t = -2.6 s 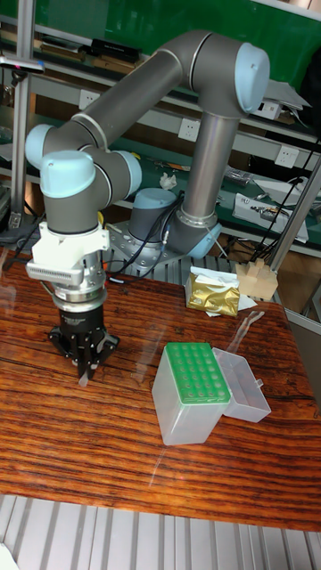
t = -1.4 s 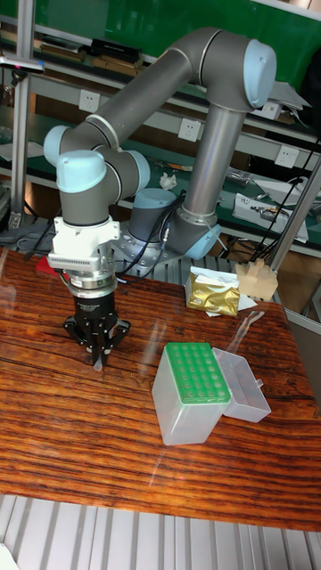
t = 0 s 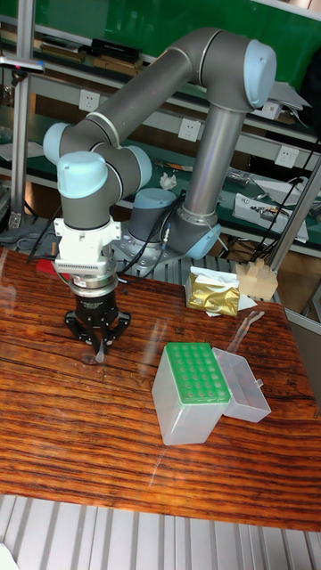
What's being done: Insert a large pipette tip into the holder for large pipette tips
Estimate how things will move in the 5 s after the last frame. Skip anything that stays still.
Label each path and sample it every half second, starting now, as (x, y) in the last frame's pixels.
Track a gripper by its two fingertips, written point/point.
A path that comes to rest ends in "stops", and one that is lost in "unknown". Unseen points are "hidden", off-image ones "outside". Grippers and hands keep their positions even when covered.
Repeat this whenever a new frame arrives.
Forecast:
large translucent pipette tip: (102, 340) (100, 339) (98, 338) (96, 337) (94, 337) (93, 336) (93, 338) (95, 342) (97, 346) (97, 348) (94, 348)
black two-finger gripper: (96, 353)/(106, 354) (93, 352)/(103, 353) (91, 351)/(100, 352) (88, 350)/(98, 351) (86, 349)/(96, 350) (85, 347)/(95, 348) (85, 347)/(95, 348) (88, 349)/(98, 349) (91, 350)/(101, 351) (91, 351)/(101, 352) (88, 353)/(98, 354)

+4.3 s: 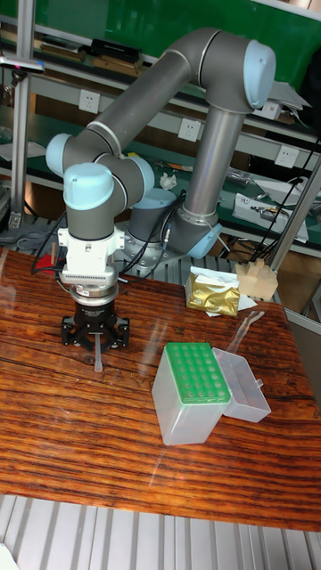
large translucent pipette tip: (98, 348) (95, 348) (93, 347) (91, 347) (89, 347) (88, 347) (88, 349) (88, 351) stops
black two-finger gripper: (92, 351)/(102, 351) (89, 352)/(99, 353) (87, 353)/(97, 354) (85, 353)/(96, 354) (83, 353)/(94, 355) (81, 354)/(92, 355) (81, 357)/(92, 358) (81, 360)/(92, 361) (80, 363)/(91, 364) (81, 364)/(92, 365) (81, 366)/(92, 367)

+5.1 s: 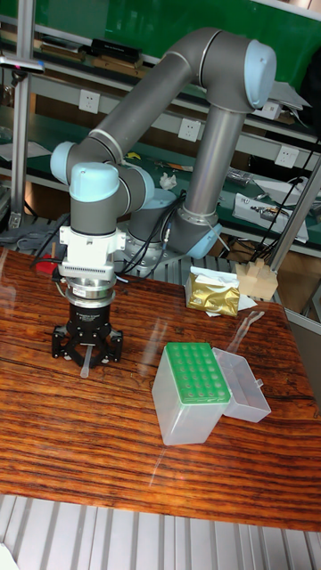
black two-finger gripper: (81, 366)/(92, 367) (81, 367)/(94, 368) (81, 367)/(95, 368) (81, 367)/(96, 368) (80, 362)/(93, 363) (79, 356)/(91, 357) (79, 352)/(91, 353) (80, 349)/(91, 350) (82, 345)/(92, 347) (84, 339)/(94, 340) (88, 331)/(96, 332)

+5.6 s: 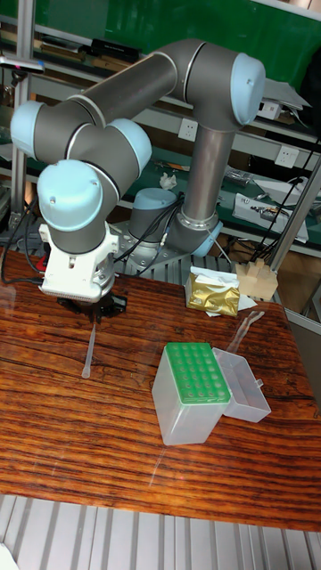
black two-finger gripper: (92, 322)/(99, 323) (95, 320)/(100, 321) (99, 319)/(103, 320) (105, 327)/(109, 327) (107, 332)/(111, 332) (108, 335)/(112, 335) (106, 336)/(110, 336) (104, 336)/(108, 337) (100, 340)/(104, 341) (94, 346)/(99, 346) (91, 345)/(96, 345)

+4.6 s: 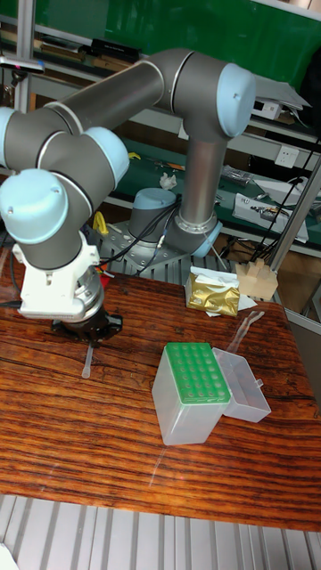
black two-finger gripper: (93, 347)/(98, 348) (91, 344)/(96, 345) (89, 341)/(93, 342) (88, 343)/(94, 344) (88, 346)/(96, 347) (87, 351)/(97, 351) (85, 355)/(97, 356) (84, 359)/(97, 359) (82, 360)/(96, 360) (80, 361)/(95, 361) (79, 362)/(93, 363)

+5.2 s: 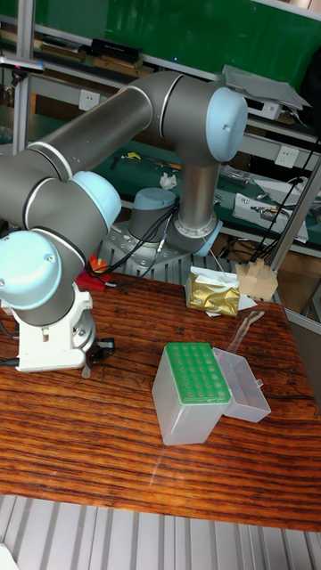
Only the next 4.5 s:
large translucent pipette tip: (90, 353) (90, 353) (90, 353) (90, 353) (91, 353) (92, 354) (95, 354) (99, 355) (103, 356) (105, 357)
black two-finger gripper: (78, 363)/(92, 364) (76, 371)/(89, 372) (78, 374)/(90, 375) (80, 375)/(92, 376) (82, 376)/(93, 377) (84, 377)/(95, 378) (86, 378)/(97, 379) (90, 379)/(100, 380) (94, 380)/(102, 381) (98, 376)/(107, 377)

